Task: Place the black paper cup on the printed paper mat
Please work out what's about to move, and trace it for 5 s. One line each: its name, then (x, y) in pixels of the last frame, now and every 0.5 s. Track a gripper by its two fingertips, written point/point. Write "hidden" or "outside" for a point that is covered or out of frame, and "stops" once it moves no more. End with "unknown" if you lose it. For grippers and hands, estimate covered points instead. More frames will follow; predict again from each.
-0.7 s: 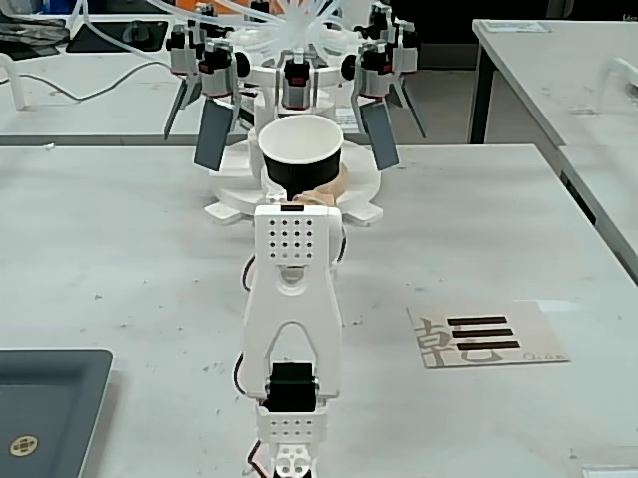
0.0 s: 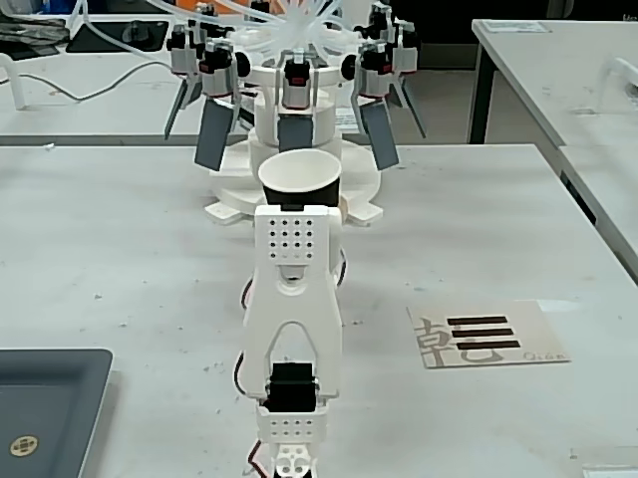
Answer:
black paper cup: (300, 206) (302, 216) (304, 226) (321, 234) (364, 241) (419, 252) (452, 262) (468, 269) (485, 277) (490, 282) (488, 284)
white and tan gripper: (282, 189)/(336, 194) (285, 197)/(339, 202) (288, 204)/(342, 210) (308, 210)/(361, 218) (356, 217)/(406, 231) (415, 229)/(461, 248) (448, 240)/(493, 261) (464, 248)/(508, 269) (479, 257)/(523, 278) (484, 262)/(528, 283) (479, 267)/(536, 296)

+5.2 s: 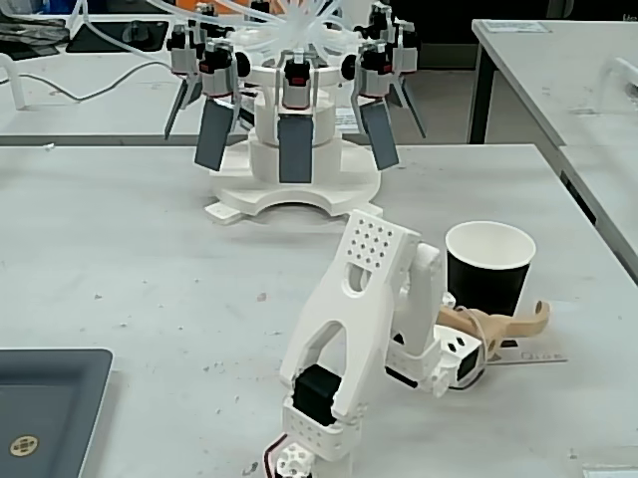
white and tan gripper: (477, 269)/(542, 303) (459, 256)/(552, 298) (417, 231)/(542, 277) (390, 192)/(497, 229) (345, 173)/(423, 195) (296, 179)/(364, 191) (281, 170)/(344, 177) (277, 156)/(333, 161) (283, 154)/(327, 158) stops

